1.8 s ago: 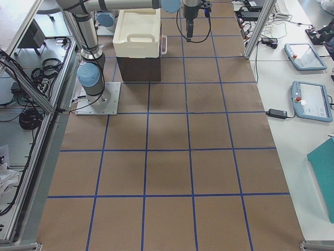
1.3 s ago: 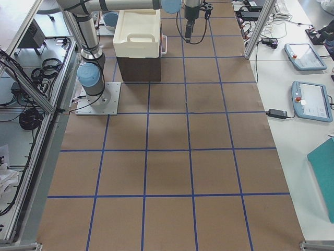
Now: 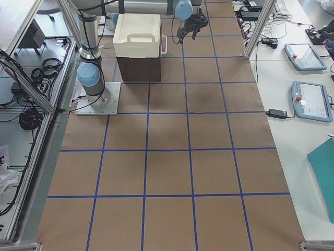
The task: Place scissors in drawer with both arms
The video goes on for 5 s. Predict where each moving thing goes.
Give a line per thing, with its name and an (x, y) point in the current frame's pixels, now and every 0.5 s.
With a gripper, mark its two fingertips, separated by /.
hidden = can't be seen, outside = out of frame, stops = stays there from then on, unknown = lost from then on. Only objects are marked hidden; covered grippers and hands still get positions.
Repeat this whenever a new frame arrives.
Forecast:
robot's left gripper: outside (192, 2)/(182, 3) (194, 5)/(185, 6) (195, 6)/(185, 8) (194, 8)/(185, 9) (193, 8)/(185, 9) (193, 9)/(185, 10) (192, 10)/(187, 10) (192, 10)/(188, 11) (192, 10)/(188, 10) (193, 8)/(190, 9)
robot's right gripper: (193, 40)/(181, 43) (191, 40)/(179, 42) (189, 41)/(177, 42) (188, 43)/(176, 43) (186, 43)/(173, 42) (181, 43)/(169, 41) (176, 45)/(164, 42) (175, 47)/(164, 44) (175, 48)/(164, 44) stops

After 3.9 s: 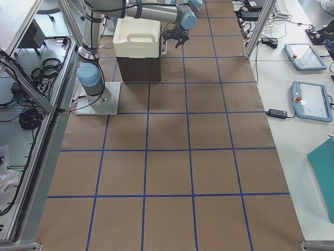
wooden drawer with white handle: (148, 47) (148, 47) (148, 47) (149, 47) (151, 47) (154, 47) (156, 47) (159, 47) (162, 47) (164, 47) (166, 47)
robot's left gripper: (192, 10)/(188, 11) (192, 10)/(188, 10) (193, 9)/(189, 9) (195, 5)/(191, 6) outside outside outside stops
robot's right gripper: (175, 48)/(164, 44) (174, 49)/(163, 45) (174, 50)/(163, 46) (174, 51)/(163, 47) (176, 51)/(165, 48) (181, 49)/(169, 47) (184, 47)/(173, 46) (188, 45)/(176, 45) (190, 46)/(179, 46) (192, 45)/(181, 45) (195, 45)/(183, 46)

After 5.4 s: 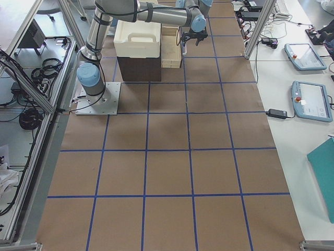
wooden drawer with white handle: (168, 47) (169, 47) (170, 48) (171, 48) (172, 48) (173, 48) stops
robot's left gripper: (190, 1)/(186, 1) (190, 1)/(186, 1) (190, 1)/(186, 1) (191, 1)/(186, 1) (190, 1)/(186, 1) (190, 1)/(186, 1) (190, 1)/(186, 0) outside outside (186, 7)/(181, 8) (181, 22)/(176, 22)
robot's right gripper: (196, 46)/(184, 46) (197, 47)/(186, 47) (199, 46)/(187, 47) (200, 46)/(189, 47) (201, 47)/(190, 48) (203, 47)/(191, 48) (203, 48)/(192, 48) (204, 47)/(192, 48) (205, 39)/(193, 42) (205, 34)/(196, 40) (200, 35)/(196, 43)

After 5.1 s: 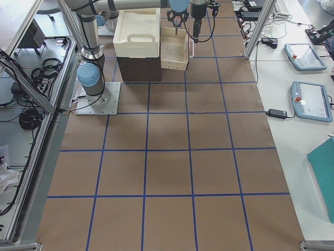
orange-handled scissors: (177, 25) (175, 30) (173, 35) (171, 40) (170, 43) stops
robot's left gripper: (180, 27)/(175, 27) (178, 38)/(173, 37) (176, 41)/(171, 40) (174, 41)/(169, 41) (173, 43)/(168, 42) (174, 43)/(168, 42) (177, 40)/(168, 39) (183, 23)/(175, 23) (183, 1)/(176, 4) outside outside
robot's right gripper: (198, 34)/(196, 43) (197, 32)/(196, 41) (192, 27)/(193, 37) (191, 27)/(192, 38) (191, 27)/(192, 38) (191, 29)/(193, 39) stops

